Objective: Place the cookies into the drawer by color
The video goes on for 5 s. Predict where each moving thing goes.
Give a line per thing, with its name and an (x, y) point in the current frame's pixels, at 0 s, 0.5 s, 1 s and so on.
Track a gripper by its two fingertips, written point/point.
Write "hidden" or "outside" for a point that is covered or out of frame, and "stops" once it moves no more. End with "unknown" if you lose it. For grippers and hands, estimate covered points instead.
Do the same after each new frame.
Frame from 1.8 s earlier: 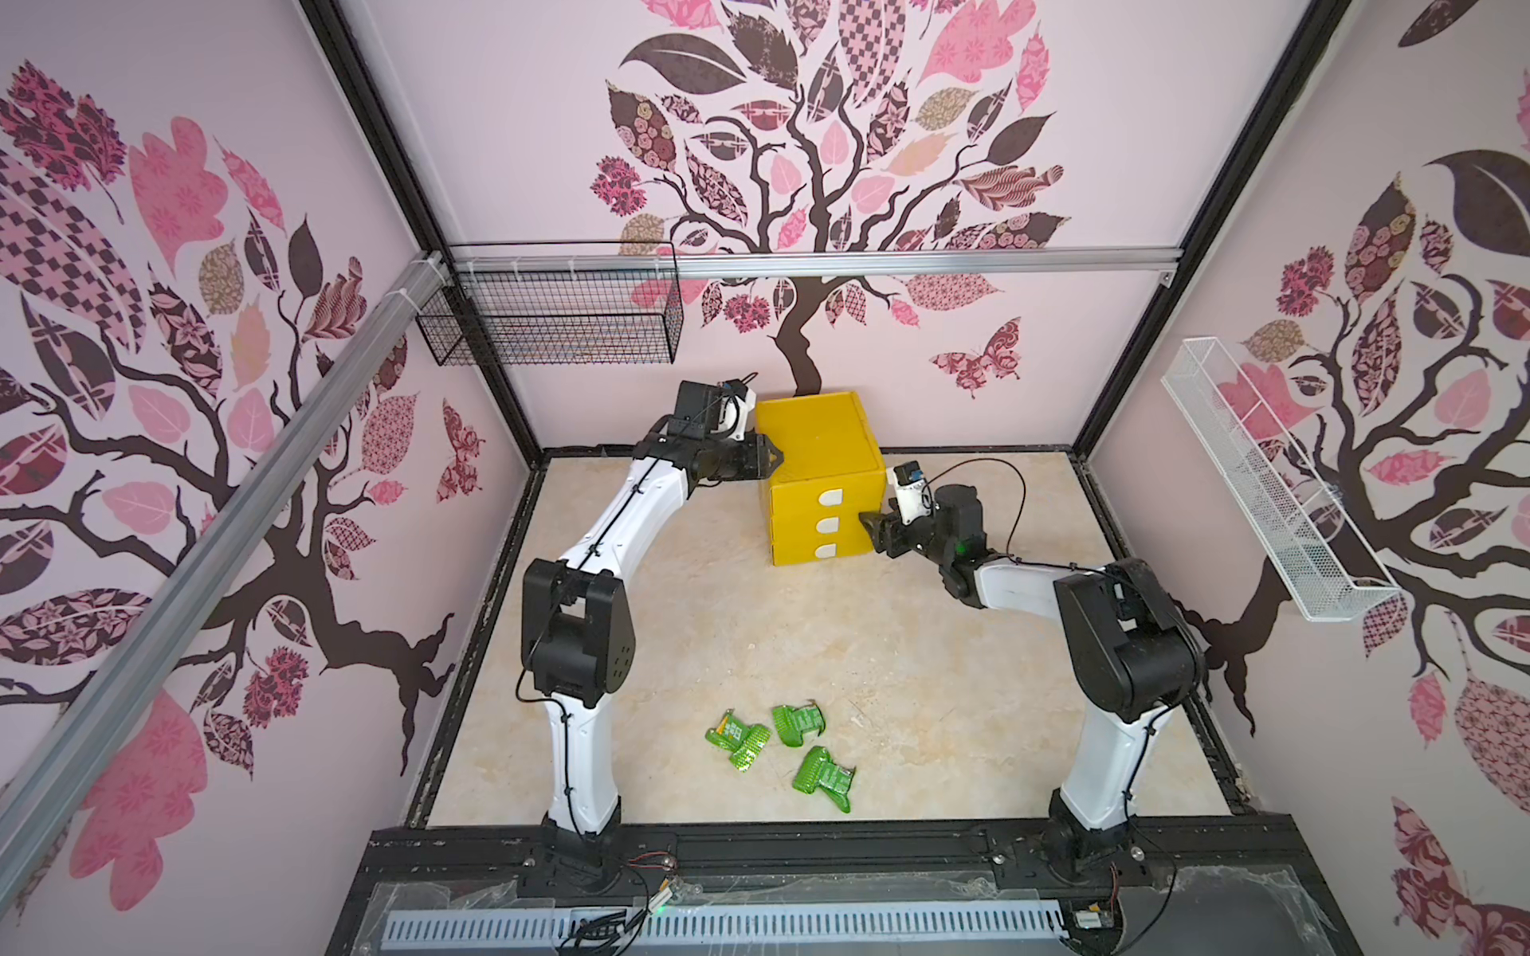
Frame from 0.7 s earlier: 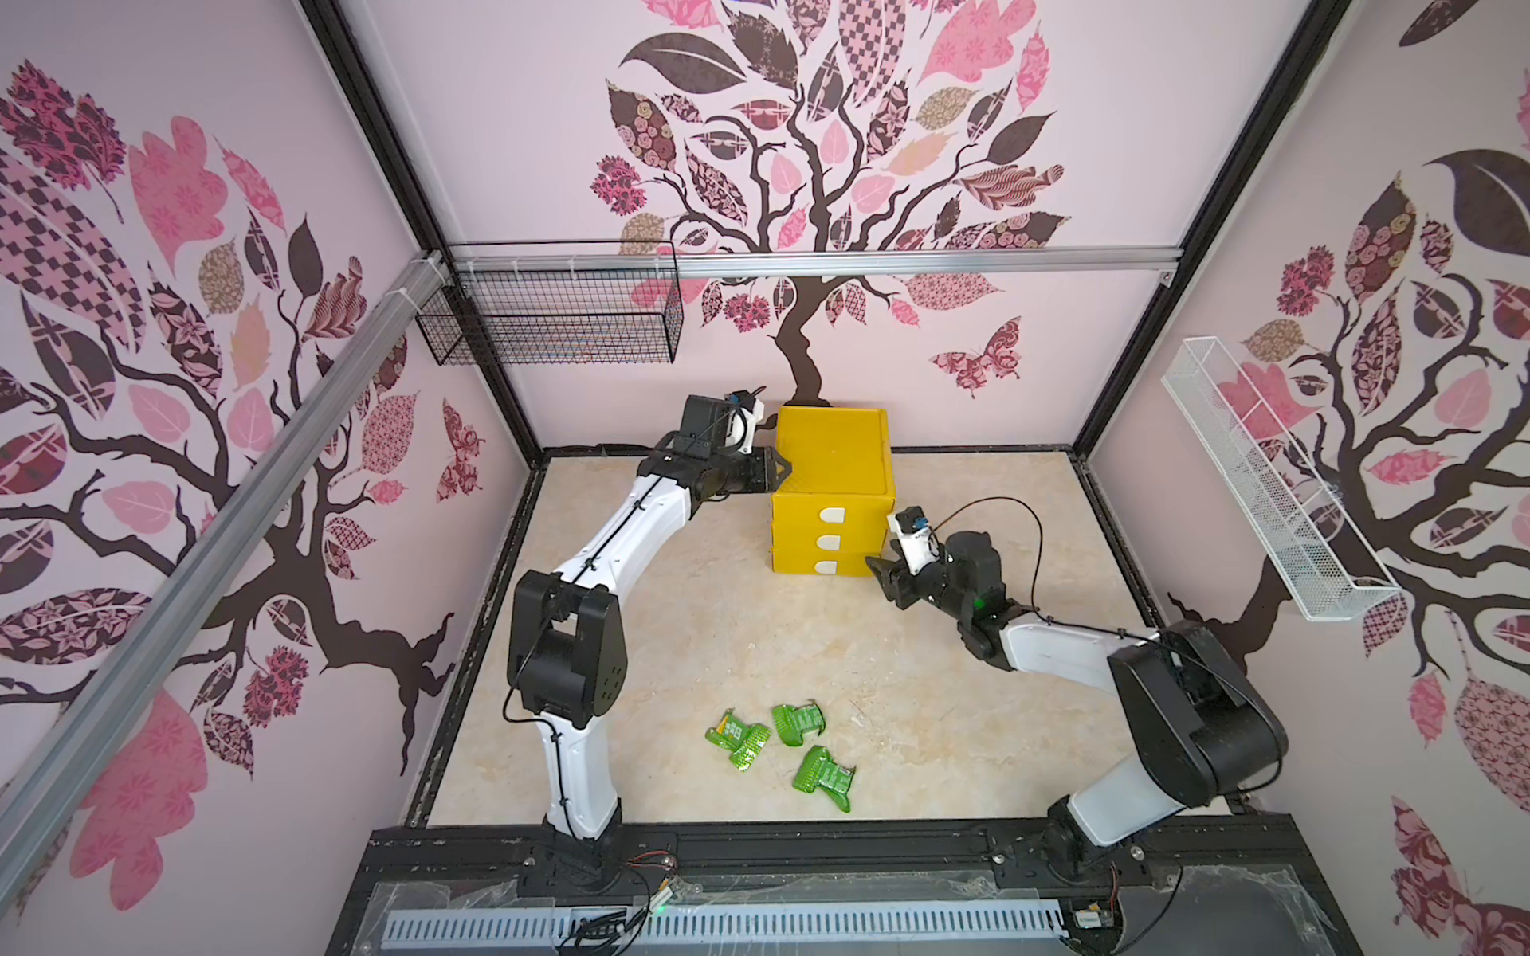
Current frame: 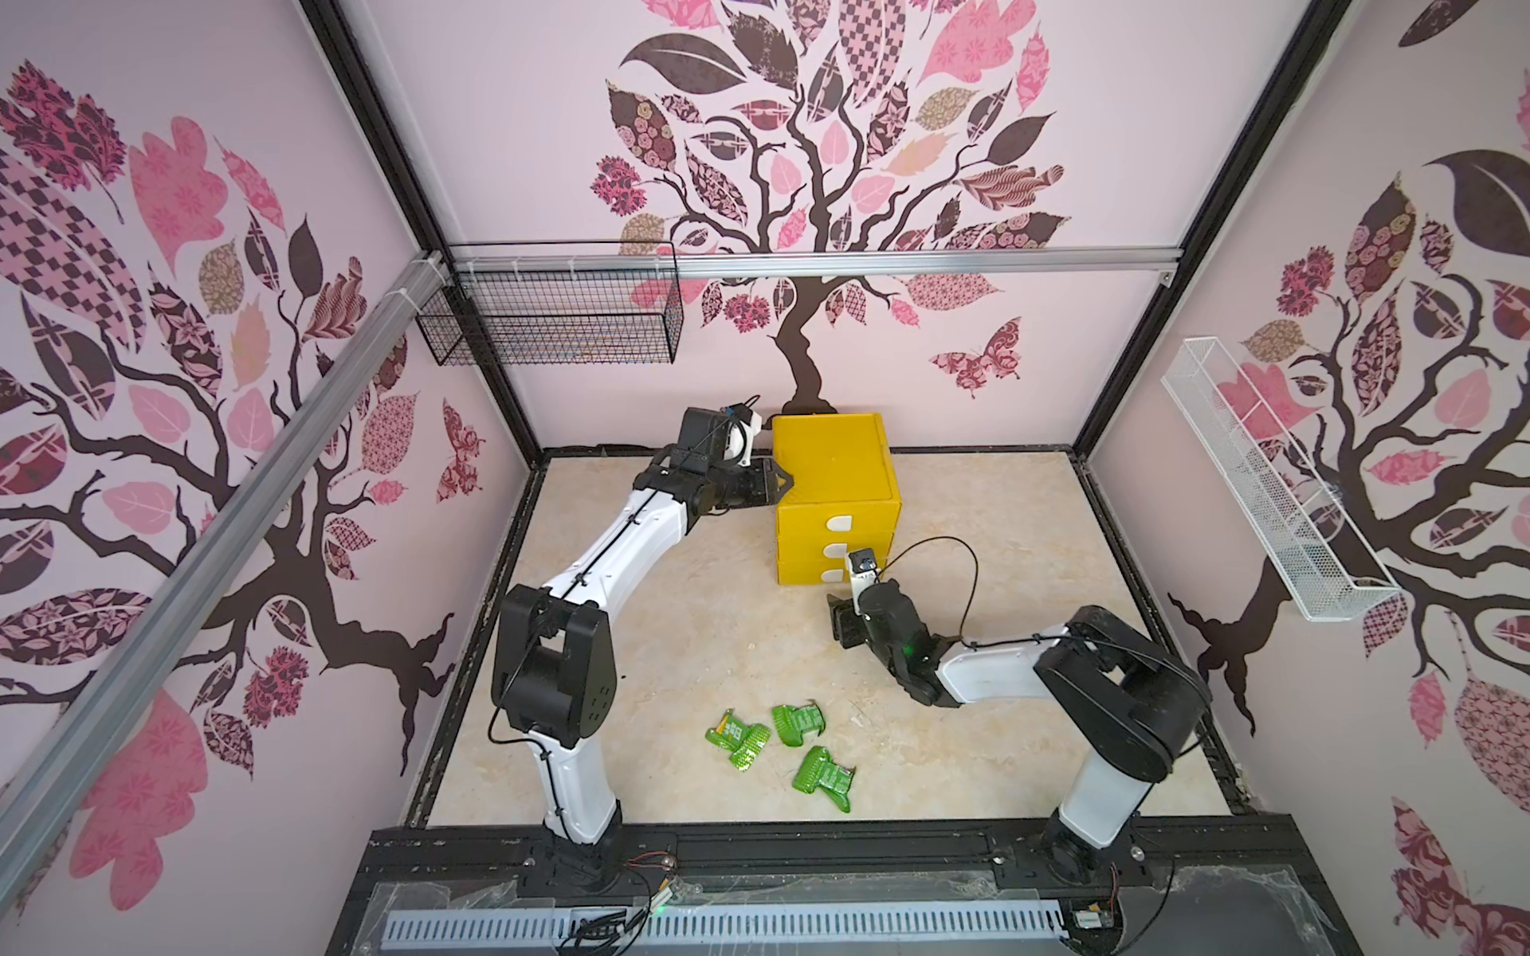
robot's right gripper: (827, 597)/(860, 586) (809, 577)/(843, 570) (820, 577)/(842, 573) (829, 578)/(837, 576) (830, 610)/(842, 608) (838, 583)/(859, 598) (826, 568)/(828, 593) (831, 564)/(831, 584) (831, 557)/(830, 572) (834, 555)/(833, 566) (846, 580)/(845, 591)

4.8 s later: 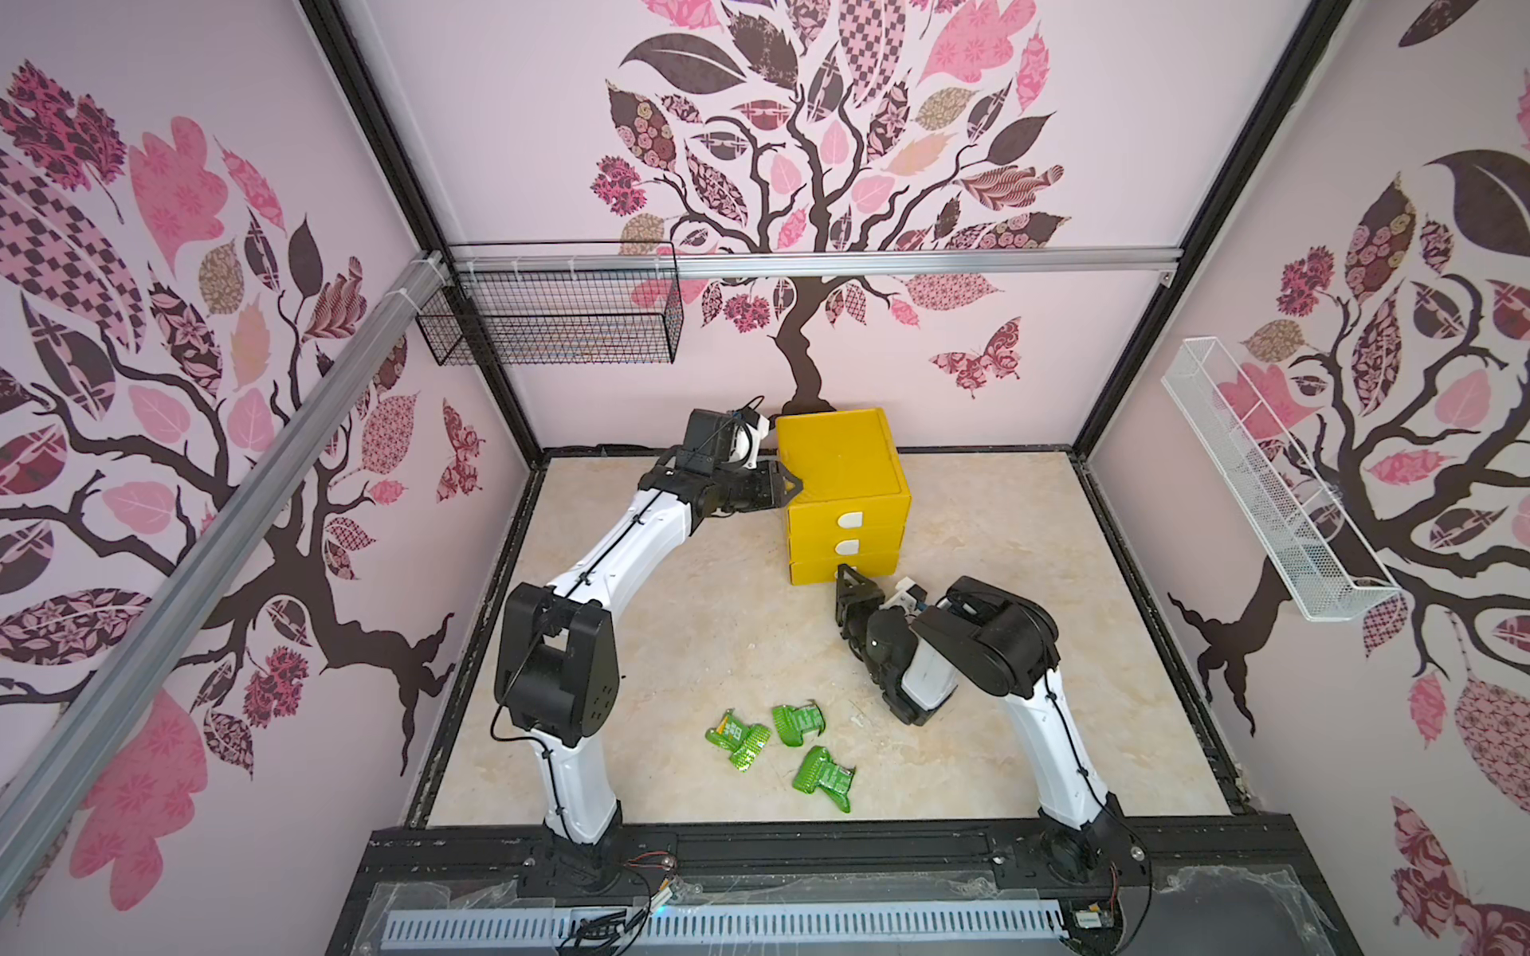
yellow drawer with white handle: (844, 562) (850, 582) (853, 601) (853, 609) stops
robot's left gripper: (780, 490)/(799, 487) (789, 497)/(808, 494) (789, 497)/(808, 494) (789, 498)/(809, 494) (781, 500)/(809, 495) (751, 512)/(792, 516) (714, 531)/(766, 557) (688, 606)/(733, 642) (697, 623)/(736, 665) stops
robot's right gripper: (843, 566)/(842, 577) (848, 599)/(847, 610) (850, 629)/(849, 641) (851, 642)/(849, 655) (880, 656)/(882, 684) (941, 631)/(961, 661) (925, 675)/(979, 660) (869, 727)/(906, 684) (839, 763)/(860, 721) (829, 795)/(844, 750) (824, 802)/(839, 755)

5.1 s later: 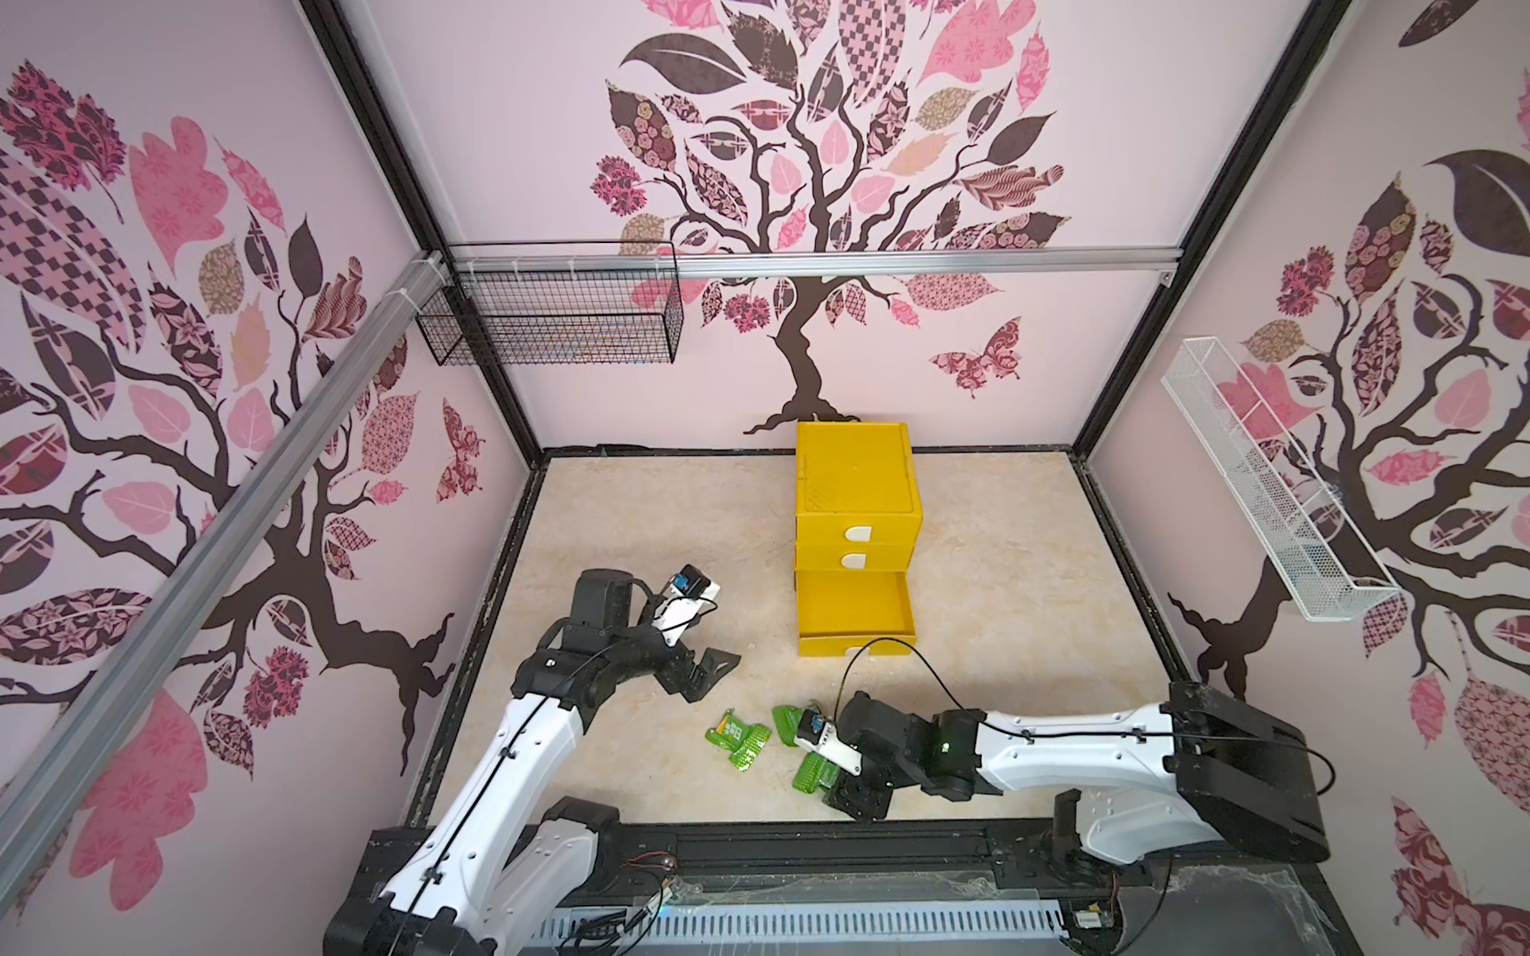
green cookie packet: (825, 777) (819, 775) (832, 722) (850, 656) (868, 605) (877, 598) (880, 606) stops
robot's left gripper: (700, 619)/(738, 661) (700, 619)/(739, 661) (701, 619)/(740, 662) (706, 622)/(744, 665) (712, 624)/(749, 669) (714, 625)/(750, 671) (718, 626)/(753, 675) (734, 634)/(764, 686) (755, 646)/(782, 694) (772, 661)/(797, 712) (773, 673)/(800, 720)
robot's right gripper: (826, 804)/(841, 757) (824, 792)/(832, 766) (829, 772)/(836, 750) (849, 676)/(864, 659) (866, 612)/(887, 604) (872, 598)/(898, 590) (875, 594)/(912, 584) (895, 597)/(949, 578) (938, 622)/(1000, 594) (926, 674)/(976, 633) (925, 698)/(968, 650)

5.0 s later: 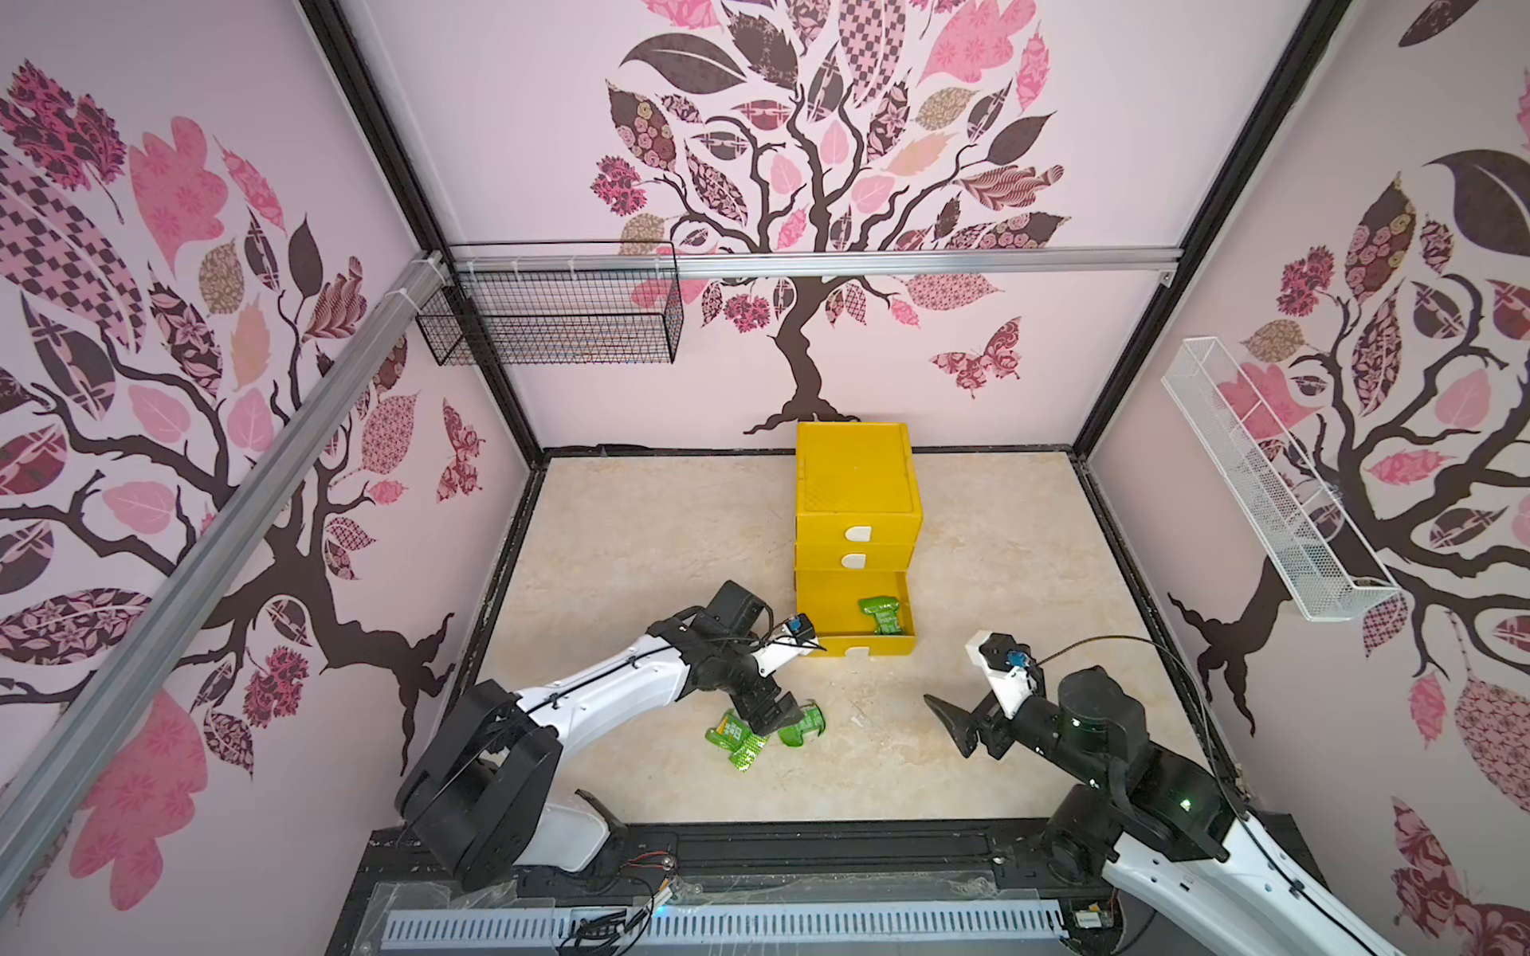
green cookie packet: (799, 722) (799, 722) (806, 712) (812, 708) (833, 668) (841, 615) (825, 602) stops
robot's left gripper: (773, 673)/(800, 720) (786, 686)/(812, 732) (796, 694)/(812, 723) (800, 703)/(811, 723) (823, 659)/(834, 681) (827, 594)/(841, 612) (821, 574)/(851, 607) (793, 563)/(833, 611) (722, 539)/(769, 572) (667, 529)/(718, 543) (664, 527)/(715, 541)
robot's right gripper: (925, 698)/(968, 650) (923, 707)/(962, 654) (924, 706)/(963, 653) (924, 703)/(964, 651) (925, 700)/(966, 649) (925, 699)/(967, 648) (926, 698)/(968, 647) (923, 698)/(965, 647) (898, 705)/(933, 652) (824, 738)/(851, 675) (760, 742)/(788, 683)

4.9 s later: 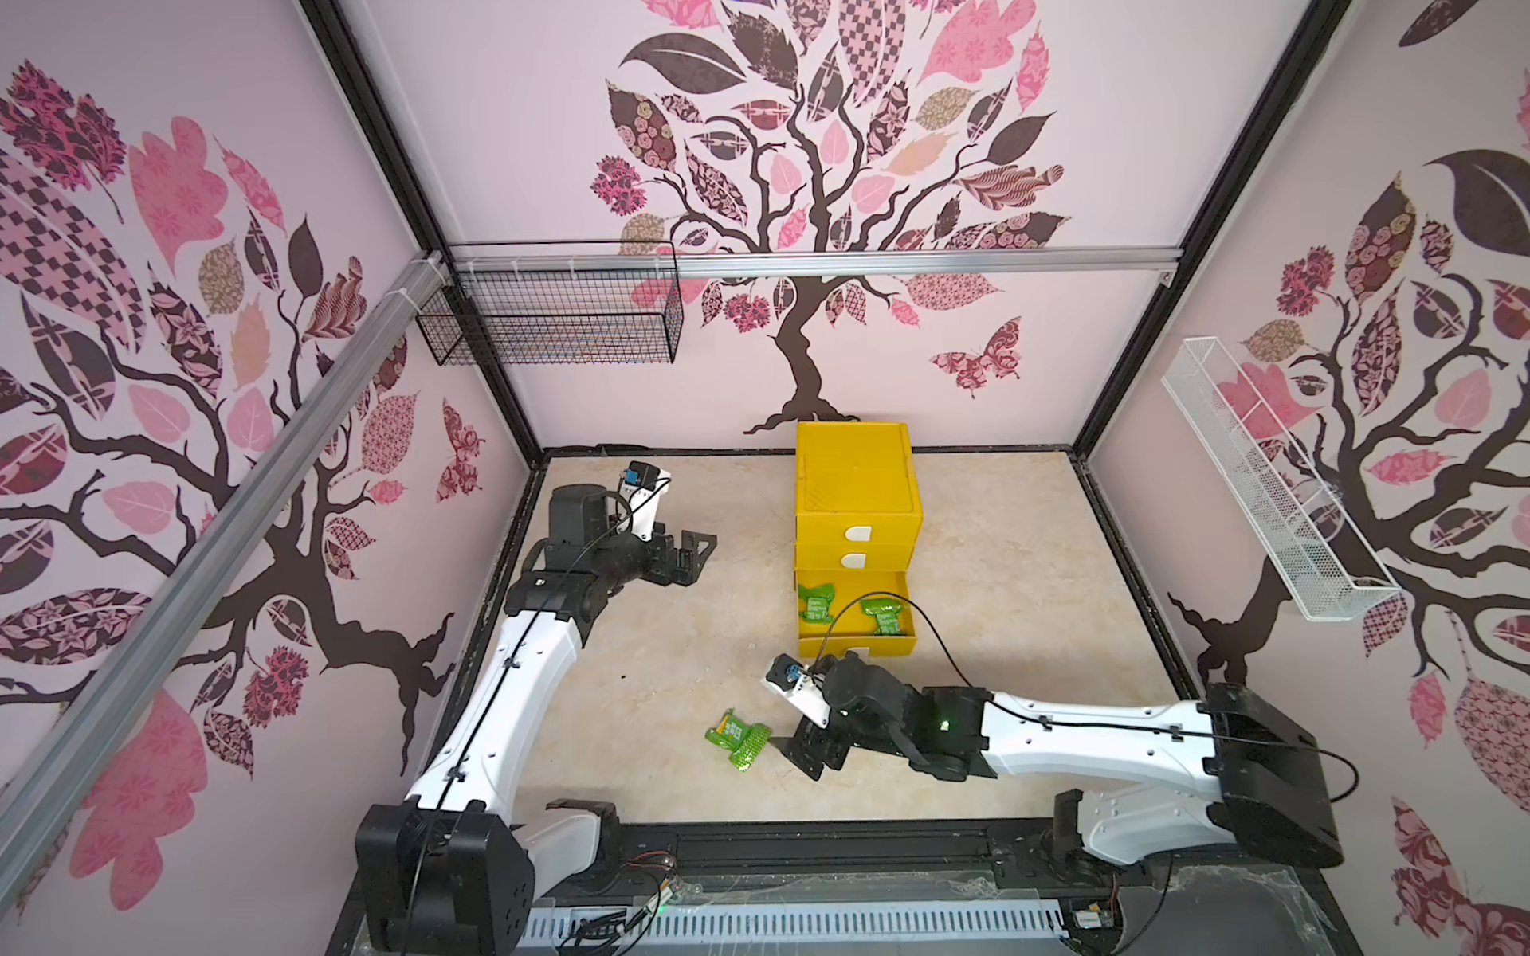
green cookie packet: (739, 739) (739, 739) (736, 739) (742, 739) (772, 720) (814, 643) (832, 620) (850, 597) stops
robot's left gripper: (664, 527)/(715, 541) (664, 525)/(715, 539) (666, 526)/(717, 539) (667, 526)/(717, 539) (667, 526)/(717, 539) (667, 527)/(717, 539) (668, 527)/(718, 539) (674, 519)/(724, 532) (710, 485)/(760, 503) (747, 476)/(793, 480) (779, 484)/(812, 483)
robot's right gripper: (770, 743)/(798, 682) (732, 743)/(760, 691) (713, 746)/(739, 699) (722, 739)/(733, 719) (756, 717)/(767, 699) (816, 627)/(833, 615) (857, 599)/(875, 592) (850, 592)/(881, 581) (869, 596)/(908, 588) (889, 636)/(938, 627) (904, 664)/(956, 658)

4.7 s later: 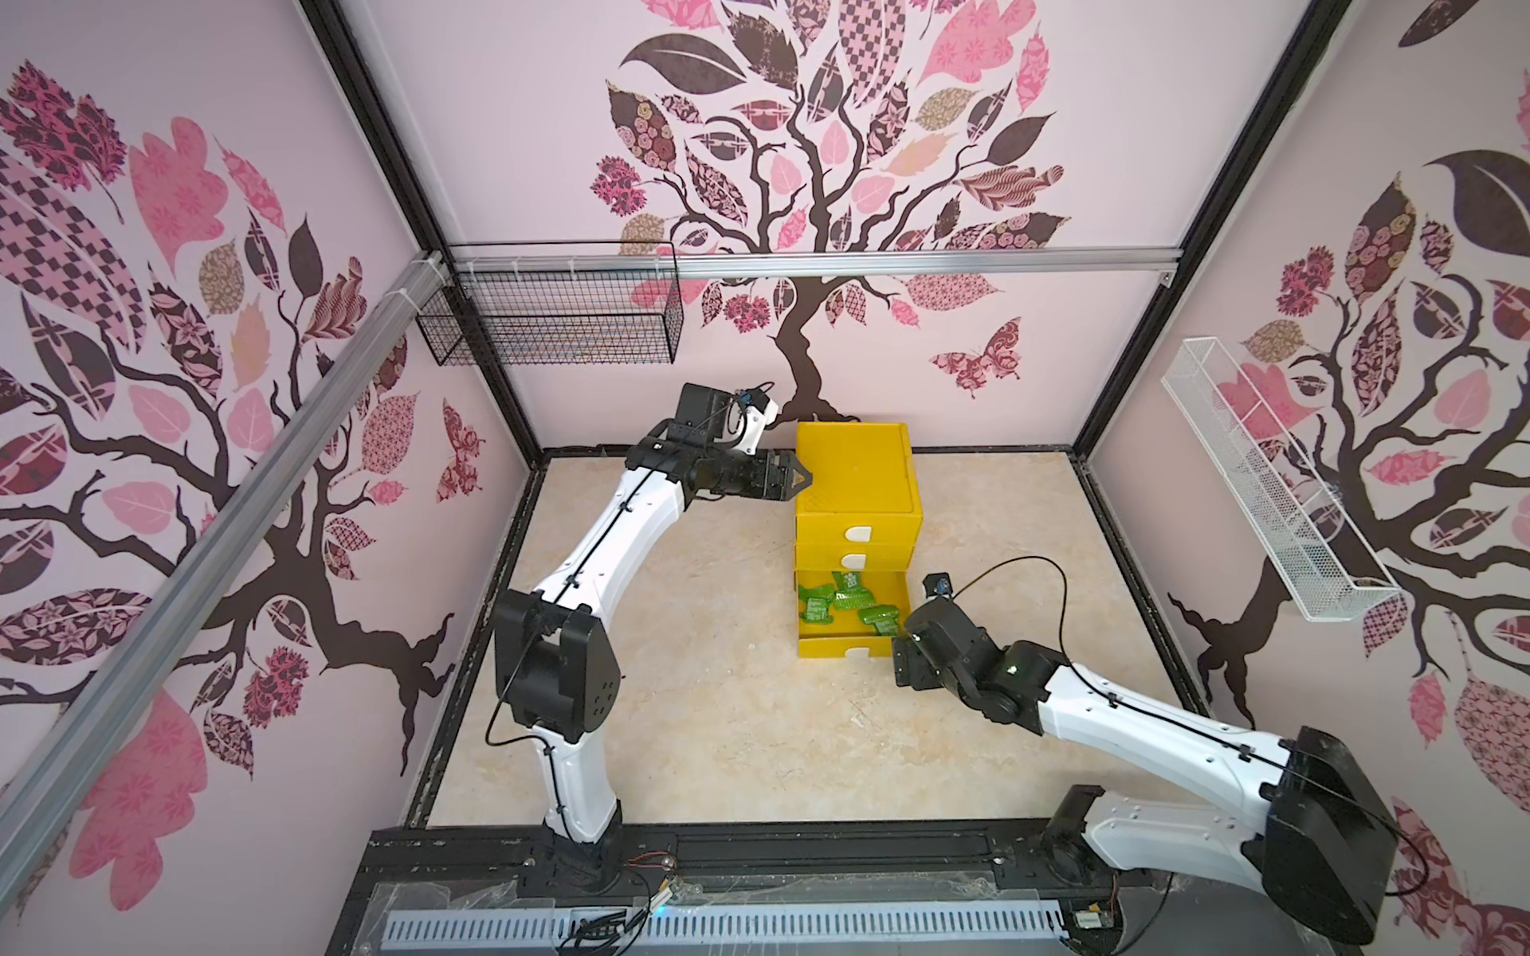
yellow drawer with white handle: (856, 614) (856, 614) (853, 609) (852, 590) (851, 576) stops
robot's left gripper: (766, 475)/(807, 478) (785, 486)/(816, 485) (791, 489)/(818, 488) (791, 489)/(819, 488) (792, 489)/(819, 488) (786, 489)/(819, 488) (749, 495)/(799, 505) (662, 528)/(717, 542) (644, 583)/(695, 594) (604, 574)/(659, 576) (599, 576)/(654, 573)
robot's right gripper: (897, 648)/(951, 641) (900, 659)/(949, 656) (892, 634)/(932, 636) (893, 603)/(925, 606) (886, 583)/(912, 587) (887, 580)/(914, 585) (921, 580)/(959, 587) (963, 556)/(1024, 562) (976, 574)/(1036, 577) (980, 561)/(1038, 566) (990, 563)/(1047, 572)

